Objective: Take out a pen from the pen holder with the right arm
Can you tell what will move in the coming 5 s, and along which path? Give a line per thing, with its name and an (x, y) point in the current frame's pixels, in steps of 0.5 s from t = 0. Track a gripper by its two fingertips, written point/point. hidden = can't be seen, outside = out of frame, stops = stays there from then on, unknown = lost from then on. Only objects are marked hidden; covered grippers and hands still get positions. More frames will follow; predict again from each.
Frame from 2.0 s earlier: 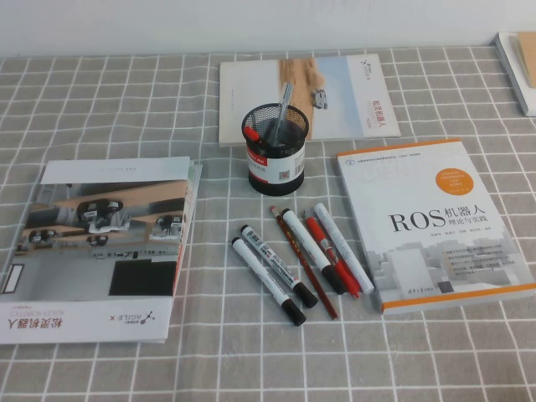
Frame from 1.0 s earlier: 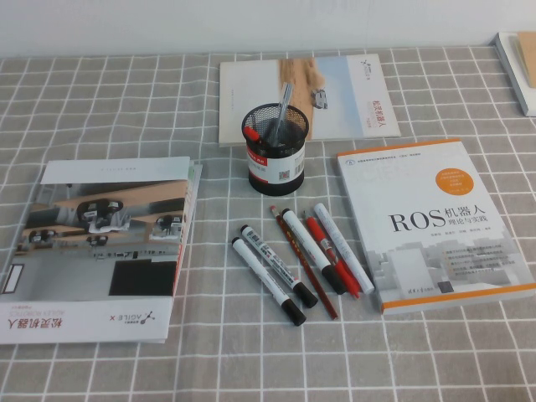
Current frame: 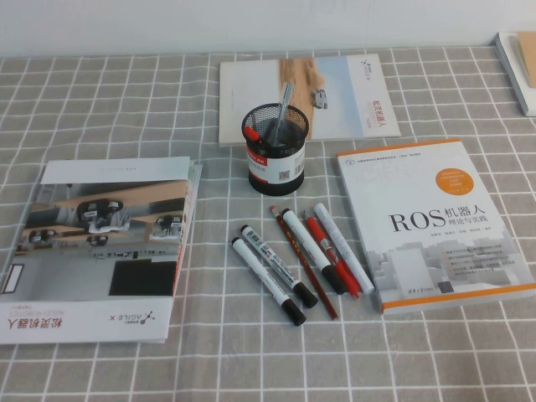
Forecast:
black robot gripper: outside outside outside outside (338, 194)/(349, 182) (277, 175)/(297, 156) (260, 164)/(281, 143) (255, 155)/(276, 135) (254, 153)/(274, 134) stops

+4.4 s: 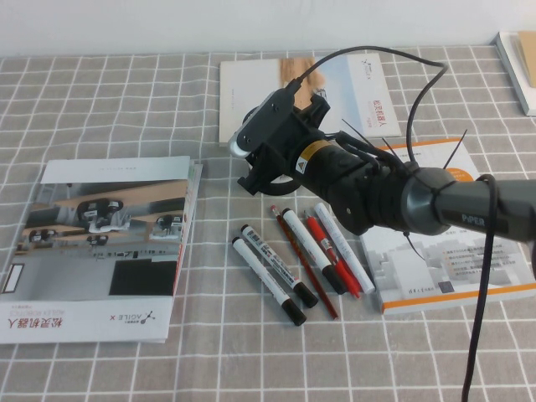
black pen with red cap: hidden hidden hidden hidden hidden hidden hidden hidden hidden (280, 67) (322, 136)
black robot gripper: (253, 151)/(272, 132) (253, 150)/(272, 132) (253, 150)/(272, 132) (253, 149)/(271, 131) (250, 138)/(270, 121) (253, 143)/(269, 127) (255, 140)/(266, 129) (256, 137)/(263, 131) (263, 98)/(270, 93) (271, 46)/(279, 41) (311, 95)/(320, 92)

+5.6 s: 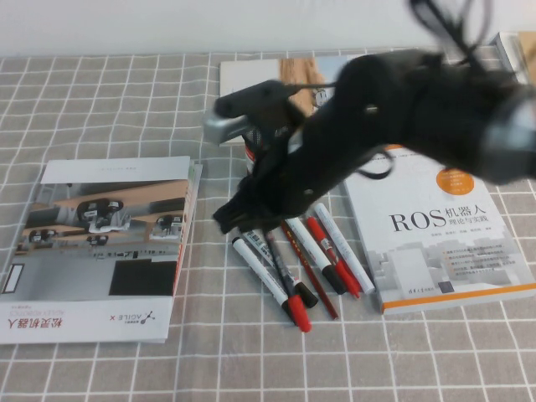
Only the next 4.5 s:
black pen with red cap: (284, 281) (245, 282) (239, 282) (226, 291) (231, 287) stops
black robot gripper: (261, 234)/(271, 230) (217, 242)/(227, 237) (211, 242)/(224, 235) (203, 231)/(231, 218) (265, 202)/(292, 188) (477, 263)/(496, 244) outside outside outside outside

